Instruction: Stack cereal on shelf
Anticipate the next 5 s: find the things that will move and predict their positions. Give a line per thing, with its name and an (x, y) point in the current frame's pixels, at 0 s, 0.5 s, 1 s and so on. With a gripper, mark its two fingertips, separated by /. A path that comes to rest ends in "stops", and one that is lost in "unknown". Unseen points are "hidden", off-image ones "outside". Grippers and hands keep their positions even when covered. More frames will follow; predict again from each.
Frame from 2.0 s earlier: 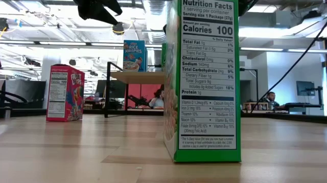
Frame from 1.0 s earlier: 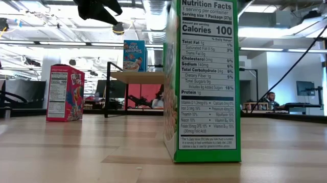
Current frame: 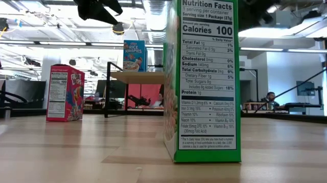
robot's right gripper: (223, 34)/(231, 36) (228, 54)/(235, 53) (222, 51)/(230, 51) (219, 48)/(227, 50) (218, 47)/(225, 49) (219, 49)/(226, 51) (215, 54)/(222, 56) (214, 51)/(222, 54) (212, 37)/(218, 44) (213, 3)/(214, 19) outside/(214, 12)

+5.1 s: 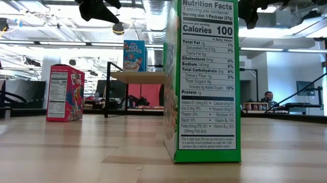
red Froot Loops cereal box: (65, 93) (65, 93) (65, 93) (65, 93) (65, 93) (65, 93) (66, 93) (68, 93) (68, 92) (74, 89) (88, 83)
robot's left gripper: (119, 20)/(121, 7) (120, 21)/(119, 6) (106, 24)/(112, 3) (71, 53)/(88, 42) (66, 69)/(84, 59) (61, 78)/(80, 70) (65, 79)/(80, 73) (67, 80)/(79, 75) (69, 79)/(77, 75) (72, 78)/(79, 72) (90, 69)/(94, 61)
robot's right gripper: outside/(214, 12) outside/(215, 15) outside/(215, 14) (216, 1)/(216, 17) (216, 1)/(216, 17) (216, 1)/(215, 17) (216, 1)/(215, 17) (216, 1)/(216, 17) outside/(215, 16) stops

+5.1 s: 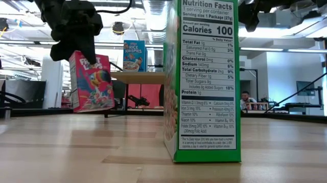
red Froot Loops cereal box: (92, 82) (101, 77) (115, 60) (130, 44) (145, 27) (147, 25) (150, 23) (152, 21) (154, 18) (157, 16) (157, 15)
robot's left gripper: (90, 69)/(95, 61) (99, 63)/(102, 54) (124, 37)/(125, 25) (134, 19)/(132, 5) (141, 15)/(137, 3) (152, 16)/(150, 6) (155, 10)/outside (156, 6)/outside outside stops
robot's right gripper: outside/(215, 17) (214, 8)/(214, 27) outside/(207, 11) outside/(188, 3) outside/(173, 7) outside/(170, 16) (170, 5)/(170, 24) (169, 1)/(169, 21) outside/(168, 17) outside/(167, 14) outside/(167, 12)

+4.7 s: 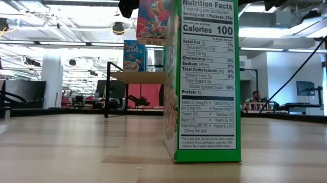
red Froot Loops cereal box: (157, 15) (158, 16) (157, 16) (158, 16) (159, 16) hidden (225, 21) hidden hidden hidden hidden
robot's left gripper: outside (159, 1)/outside (159, 4)/outside outside outside outside outside outside outside outside outside
robot's right gripper: outside/(167, 13) outside/(167, 12) outside/(167, 11) outside/(167, 12) (172, 6)/(173, 18) outside/(198, 1) outside (228, 21)/(229, 26) (222, 35)/(224, 40) (217, 42)/(219, 46) (216, 44)/(219, 47)

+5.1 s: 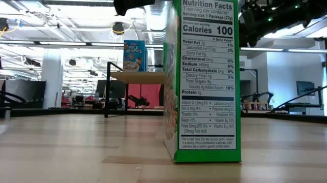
robot's left gripper: (153, 0)/outside (153, 0)/outside (153, 1)/outside (153, 1)/outside (153, 1)/outside (153, 1)/outside (153, 2)/outside (152, 6)/outside (152, 6)/outside (153, 8)/outside (141, 6)/outside
robot's right gripper: (217, 45)/(219, 49) (218, 50)/(222, 53) (227, 44)/(230, 49) (222, 32)/(224, 43) (212, 45)/(215, 53) (212, 50)/(217, 56) (212, 51)/(217, 57) (212, 47)/(217, 55) (213, 6)/(211, 24) outside outside

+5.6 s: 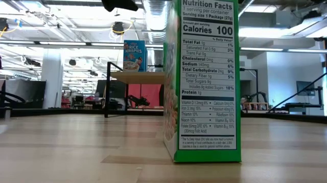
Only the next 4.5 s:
robot's left gripper: (137, 8)/outside (135, 10)/outside (132, 10)/outside (136, 15)/outside (127, 11)/(129, 22) outside outside (127, 11)/(139, 2) (125, 13)/outside outside
robot's right gripper: outside outside outside outside outside outside/(206, 6) outside outside outside outside

